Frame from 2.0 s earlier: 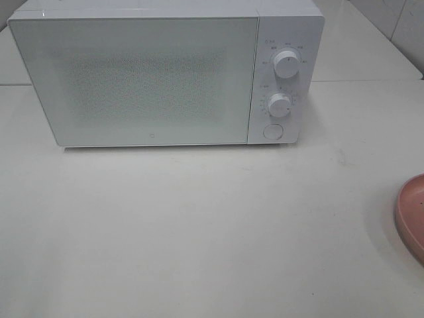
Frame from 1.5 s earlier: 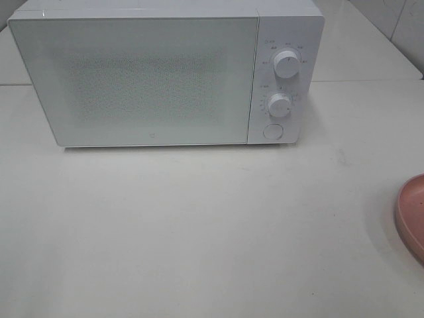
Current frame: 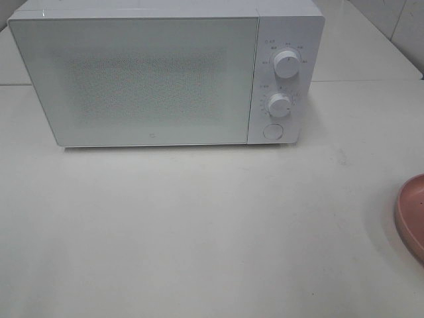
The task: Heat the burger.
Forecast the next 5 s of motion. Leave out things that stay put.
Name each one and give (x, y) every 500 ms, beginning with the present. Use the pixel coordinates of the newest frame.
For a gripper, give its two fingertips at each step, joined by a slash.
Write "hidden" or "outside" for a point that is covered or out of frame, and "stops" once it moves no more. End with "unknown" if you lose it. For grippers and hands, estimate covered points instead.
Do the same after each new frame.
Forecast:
black robot gripper: outside outside (391, 44)/(396, 42) (363, 62)/(369, 61) (344, 101)/(350, 100) (301, 146)/(307, 146) (305, 137)/(310, 137) (317, 142)/(319, 146) (319, 144)/(319, 150) (304, 142)/(305, 148) (285, 146)/(285, 152)

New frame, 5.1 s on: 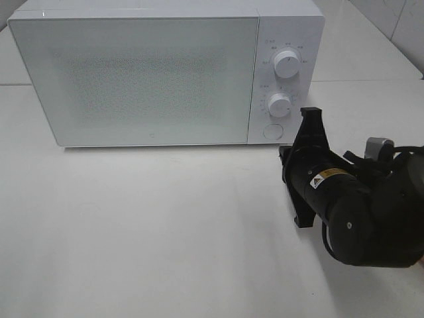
white microwave door: (141, 83) (141, 83) (141, 83) (141, 83) (141, 83) (141, 83) (141, 83) (140, 86) (114, 120) (79, 142) (62, 151)
black robot gripper: (281, 147)/(282, 153) (279, 138)/(279, 143) (274, 133)/(275, 138) (269, 133)/(270, 137) stops

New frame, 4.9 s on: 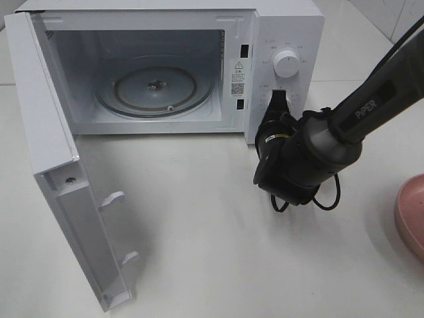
black robot gripper: (271, 130)/(272, 134) (262, 133)/(263, 138) (261, 142)/(263, 147) (253, 148)/(256, 150) (254, 170)/(256, 167) (284, 195)/(287, 192) (345, 197)/(350, 193) (378, 189)/(397, 178) (371, 196)/(412, 176) (376, 214)/(415, 193) (383, 226)/(417, 203)

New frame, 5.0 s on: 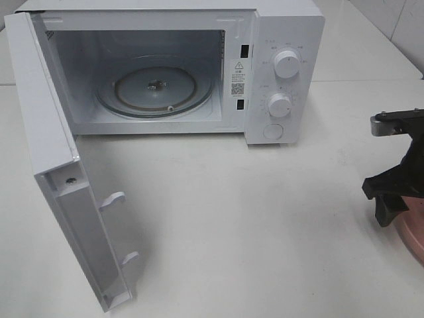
pink plate: (423, 222) (423, 222) (423, 222) (423, 221) (423, 218) (423, 216) (423, 211) (423, 200) (423, 189) (422, 179) (413, 174)
black robot gripper: (383, 226)/(417, 203) (388, 229)/(415, 209) (392, 231)/(412, 215) (397, 234)/(410, 221) (402, 238)/(413, 224) (406, 242)/(417, 228) (411, 243)/(420, 229) (415, 235)/(422, 222) (419, 227)/(423, 214) (417, 218)/(422, 206) (407, 214)/(412, 201)

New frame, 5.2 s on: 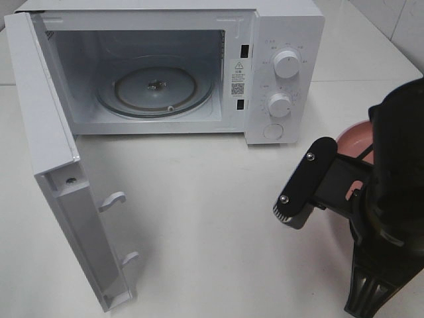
pink plate: (409, 172) (375, 169) (346, 177) (314, 182) (282, 185) (249, 184) (223, 169) (208, 156) (203, 159) (202, 160) (190, 148)
burger: hidden (392, 150) (362, 156) (324, 156) (284, 154) (248, 150) (219, 133) (200, 121) (191, 127) (190, 128) (182, 116)
black robot gripper: (403, 213)/(407, 199) (382, 206)/(385, 193) (364, 212)/(366, 198) (338, 216)/(339, 203) (311, 219)/(311, 207) (284, 214)/(283, 202) (264, 193)/(262, 182) (256, 175)/(254, 165) (260, 174)/(257, 164) (259, 173)/(256, 163) (243, 162)/(240, 152)

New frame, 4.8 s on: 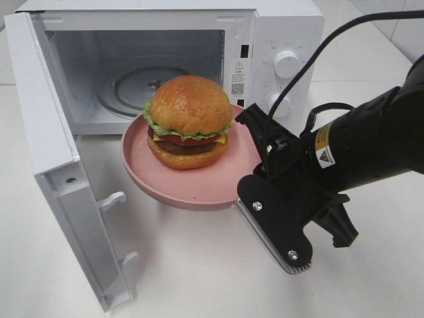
pink plate: (198, 154) (179, 138) (158, 123) (144, 110) (138, 103) (136, 91) (134, 87) (147, 85) (144, 84) (140, 80) (144, 83)
burger: (188, 123) (172, 107) (154, 94) (141, 82) (137, 76) (136, 67) (134, 64) (148, 62) (146, 62) (143, 58) (147, 60)
black robot gripper: (255, 168)/(252, 158) (225, 152)/(223, 143) (198, 136)/(195, 128) (178, 122)/(176, 115) (168, 114)/(166, 107) (161, 103)/(159, 96) (155, 99)/(153, 92) (166, 97)/(164, 91) (163, 96)/(161, 90) (159, 92)/(157, 86) (160, 95)/(158, 87)

